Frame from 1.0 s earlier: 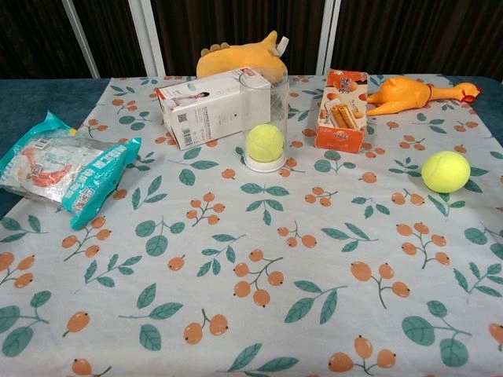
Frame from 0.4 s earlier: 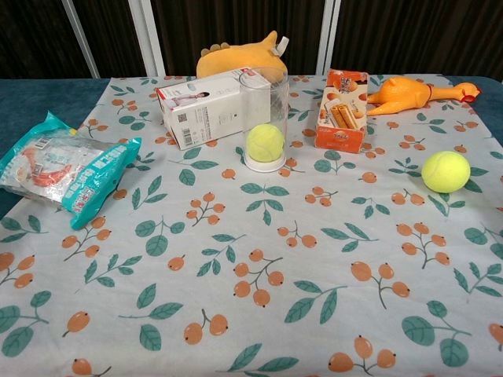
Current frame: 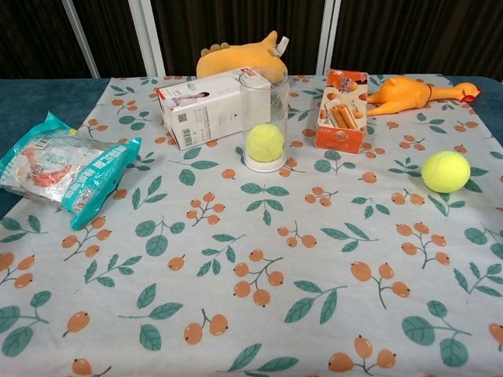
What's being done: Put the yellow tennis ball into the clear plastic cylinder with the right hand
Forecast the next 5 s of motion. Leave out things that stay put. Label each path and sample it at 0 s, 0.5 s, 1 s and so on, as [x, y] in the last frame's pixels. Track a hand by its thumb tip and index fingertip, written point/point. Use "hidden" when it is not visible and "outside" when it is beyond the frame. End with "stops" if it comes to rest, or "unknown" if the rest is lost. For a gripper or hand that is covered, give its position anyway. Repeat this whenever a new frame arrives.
yellow tennis ball: [446, 172] [446, 172] [446, 172] [446, 172] [445, 172] [440, 171] [439, 137] [382, 44] [292, 24] [267, 45] [260, 106]
black five-fingered robot hand: outside outside [491, 167]/[463, 95] [479, 186]/[453, 124] [455, 197]/[432, 153] [439, 189]/[426, 155] [437, 155]/[425, 120] [378, 63]/[370, 26] [288, 43]/[285, 2] [264, 65]/[261, 21] [282, 84]/[268, 36]

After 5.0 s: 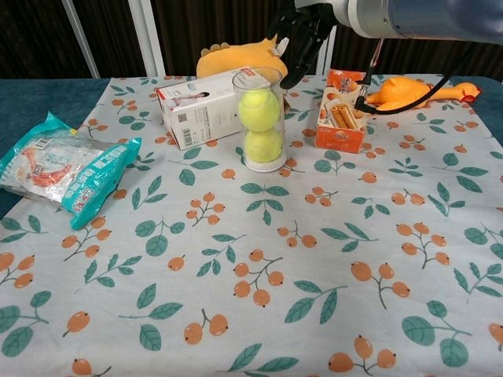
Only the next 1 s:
black five-fingered robot hand: [283, 86]/[269, 37] [373, 39]/[363, 11] outside

